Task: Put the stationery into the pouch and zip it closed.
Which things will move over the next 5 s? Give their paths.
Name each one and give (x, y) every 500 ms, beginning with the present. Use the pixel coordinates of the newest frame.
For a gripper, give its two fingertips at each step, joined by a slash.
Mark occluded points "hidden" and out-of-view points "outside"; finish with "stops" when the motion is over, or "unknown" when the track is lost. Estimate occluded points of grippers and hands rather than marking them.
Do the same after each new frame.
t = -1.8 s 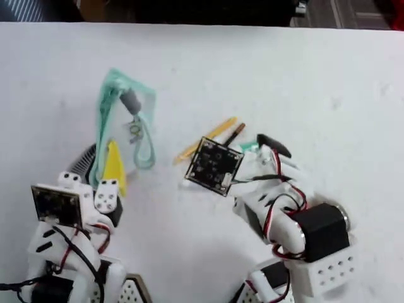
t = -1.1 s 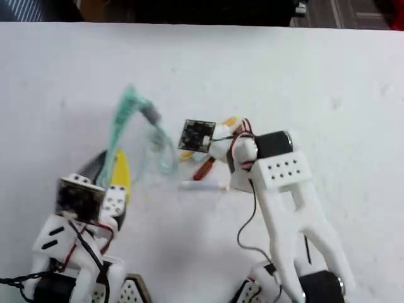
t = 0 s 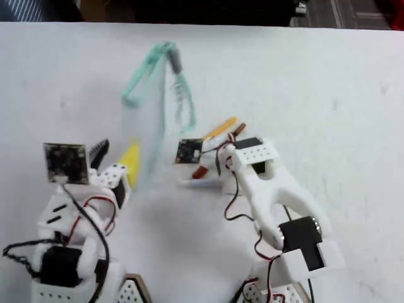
translucent pouch with teal zipper: (150, 117) (224, 129) (242, 146) (242, 146) (242, 146) (234, 149) (220, 155) (204, 154) (186, 144) (174, 156) (163, 169)
pale lavender and pink pen: (223, 184) (229, 187) (244, 202) (240, 194) (239, 191) (239, 192) (239, 194) stops
left gripper: (107, 139)/(137, 141) (119, 139)/(148, 141) (120, 139)/(143, 140) (120, 139)/(143, 140) (121, 140)/(144, 141) (122, 141)/(145, 142) (122, 141)/(145, 143) (122, 141)/(145, 143) (122, 141)/(145, 144) (130, 144)/(154, 153) (138, 146)/(162, 162)
right gripper: (227, 178)/(241, 164) (234, 182)/(246, 170) (245, 193)/(256, 180) (271, 170)/(289, 154) (292, 146)/(309, 134) (292, 142)/(305, 134) (280, 152)/(291, 144) (265, 154)/(274, 147) (245, 145)/(252, 139) (234, 153)/(242, 145) (223, 160)/(231, 152)

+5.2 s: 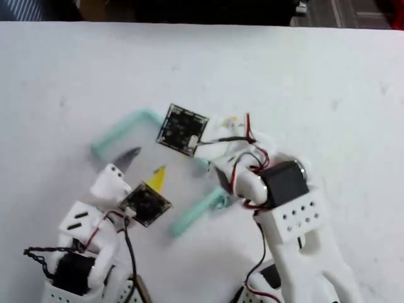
translucent pouch with teal zipper: (158, 174) (158, 174) (158, 174) (158, 174) (158, 174) (153, 164) (160, 149) (174, 141) (179, 139) (176, 135) (166, 133)
left gripper: (141, 147)/(165, 166) (136, 154)/(157, 168) (131, 160)/(148, 170) (128, 164)/(142, 171) (127, 164)/(141, 171) (128, 164)/(142, 172) (112, 167)/(138, 180) (111, 160)/(147, 179) (131, 144)/(169, 164) (152, 137)/(177, 156) (145, 140)/(161, 148)
right gripper: (218, 163)/(227, 155) (222, 174)/(232, 166) (225, 186)/(236, 177) (228, 193)/(238, 184) (229, 194)/(238, 187) (223, 181)/(231, 174) (215, 153)/(223, 146) (209, 132)/(217, 125) (206, 125)/(214, 119) (196, 114)/(204, 108) (177, 109)/(184, 103)

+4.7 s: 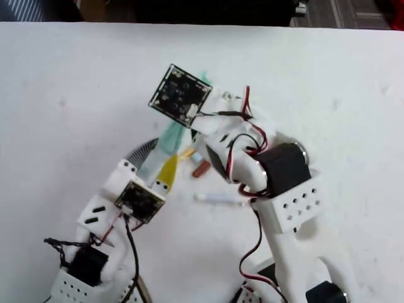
translucent pouch with teal zipper: (174, 133) (160, 133) (155, 133) (153, 133) (150, 131) (149, 131) (149, 131) (148, 132) (147, 132) (143, 134) (143, 136)
left gripper: (160, 138)/(176, 154) (134, 141)/(151, 144) (126, 146)/(148, 148) (128, 150)/(170, 158) (130, 148)/(155, 151) (133, 147)/(148, 147) (131, 147)/(146, 146) (129, 147)/(143, 146) (129, 147)/(144, 146) (125, 147)/(138, 146) (123, 147)/(136, 146)
right gripper: (189, 107)/(197, 101) (168, 110)/(176, 104) (158, 106)/(165, 100) (158, 106)/(165, 100) (161, 92)/(168, 86) (171, 85)/(205, 50) (221, 91)/(277, 41) (249, 108)/(306, 65) (233, 139)/(278, 118) (220, 158)/(254, 136) (221, 174)/(254, 148)

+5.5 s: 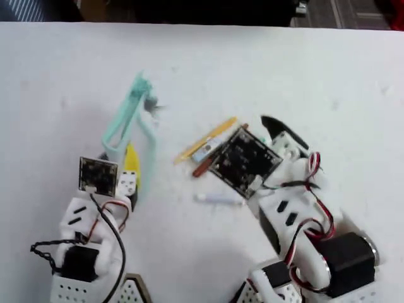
translucent pouch with teal zipper: (131, 133) (130, 133) (130, 133) (131, 133) (136, 134) (141, 136) (144, 136) stops
pale lavender and pink pen: (237, 201) (237, 201) (237, 201) (238, 194) (242, 168) (246, 141) (220, 113) (149, 84) (111, 79) hidden hidden
left gripper: (117, 145)/(129, 142) (116, 145)/(128, 142) (116, 145)/(128, 142) (116, 145)/(130, 143) (117, 149)/(141, 148) (118, 153)/(151, 153) (119, 155)/(158, 157) stops
right gripper: (230, 155)/(261, 116) (228, 200)/(256, 175) (227, 206)/(247, 185) (229, 199)/(240, 186) (233, 169)/(245, 158) (236, 140)/(250, 130) (210, 112)/(224, 103) (139, 86)/(154, 76) (103, 83)/(117, 74) (122, 108)/(150, 86) (139, 119)/(177, 82)

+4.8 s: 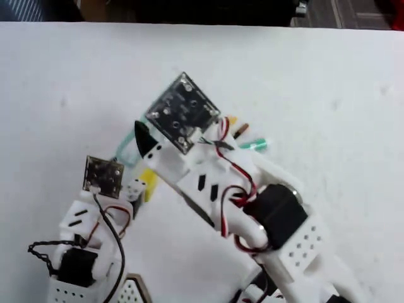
yellow pen: (206, 140) (206, 140) (206, 140) (206, 140) (206, 140) (206, 140) (206, 140) (208, 139) (219, 111) (234, 74) (247, 53)
right gripper: (136, 121)/(177, 85) (174, 104)/(211, 77) (231, 78)/(268, 68) (216, 95)/(249, 85) (221, 109)/(247, 104) (217, 119)/(242, 120) (217, 124)/(237, 128) (223, 122)/(233, 127) (233, 89)/(241, 94) (244, 48)/(254, 51) (254, 14)/(270, 13)

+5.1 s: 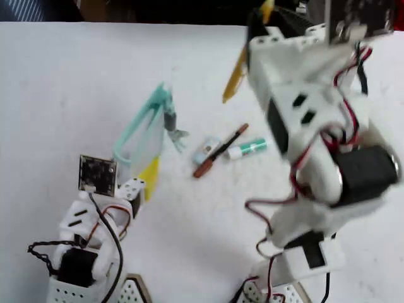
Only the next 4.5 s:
yellow pen: (249, 51) (154, 81) (129, 84) (138, 117) hidden hidden hidden hidden hidden hidden
right gripper: (254, 9)/(273, 6) (145, 44)/(162, 33) (114, 45)/(128, 35) (116, 68)/(145, 45) (160, 82)/(186, 70) (204, 97)/(227, 94) (238, 112)/(259, 117) (233, 123)/(253, 130) (231, 129)/(248, 137) (237, 129)/(246, 134)

